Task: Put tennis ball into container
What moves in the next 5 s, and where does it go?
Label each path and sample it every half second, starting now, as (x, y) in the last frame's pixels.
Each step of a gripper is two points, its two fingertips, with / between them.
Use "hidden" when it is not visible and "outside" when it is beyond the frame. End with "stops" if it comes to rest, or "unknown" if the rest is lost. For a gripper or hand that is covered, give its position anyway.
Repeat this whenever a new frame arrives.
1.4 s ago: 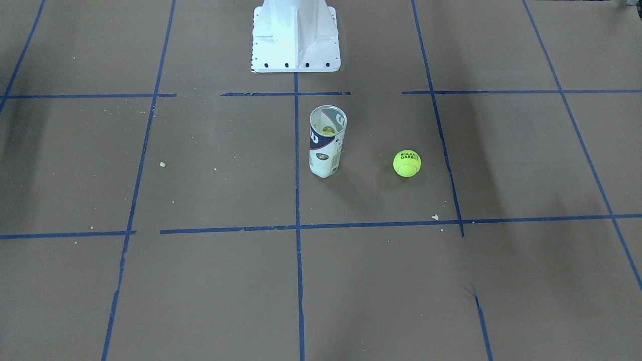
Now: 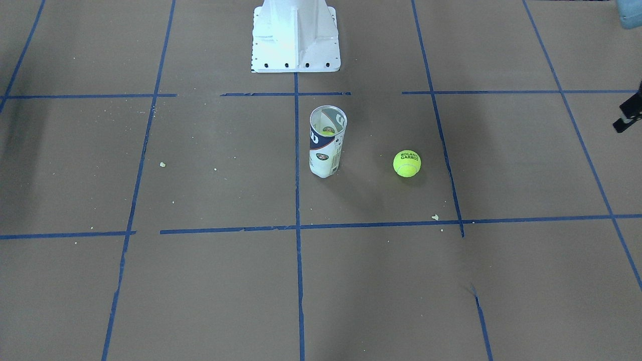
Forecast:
yellow tennis ball: (406, 163) (406, 163) (406, 163) (406, 163) (406, 163) (406, 163) (406, 163) (406, 159) (406, 154) (405, 150) (391, 127)
black robot gripper: (618, 129)/(641, 129) (537, 140)/(568, 142) (456, 151)/(494, 155) (396, 160)/(437, 165) (393, 163)/(430, 168) (391, 166)/(424, 171) (391, 165)/(421, 170) (392, 160)/(421, 163) (392, 154)/(420, 157) (392, 148)/(419, 151) (377, 125)/(407, 127)

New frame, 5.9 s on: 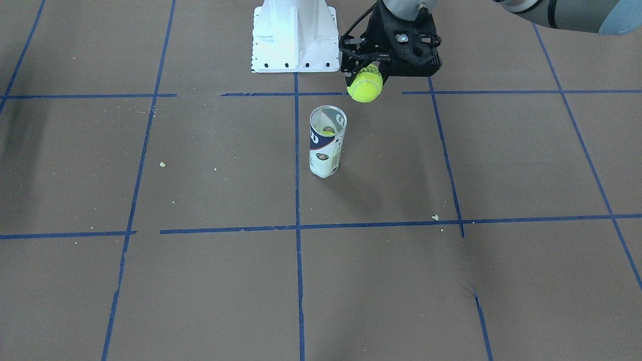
yellow tennis ball: (365, 85) (348, 94) (332, 102) (330, 112) (329, 121) (328, 126) stops
black robot gripper: (349, 82)/(382, 82) (332, 90)/(364, 91) (317, 97)/(348, 98) (313, 95)/(350, 97) (311, 92)/(353, 95) (319, 87)/(362, 90) (353, 89)/(397, 93) (470, 119)/(515, 120) (582, 147)/(629, 146) outside outside

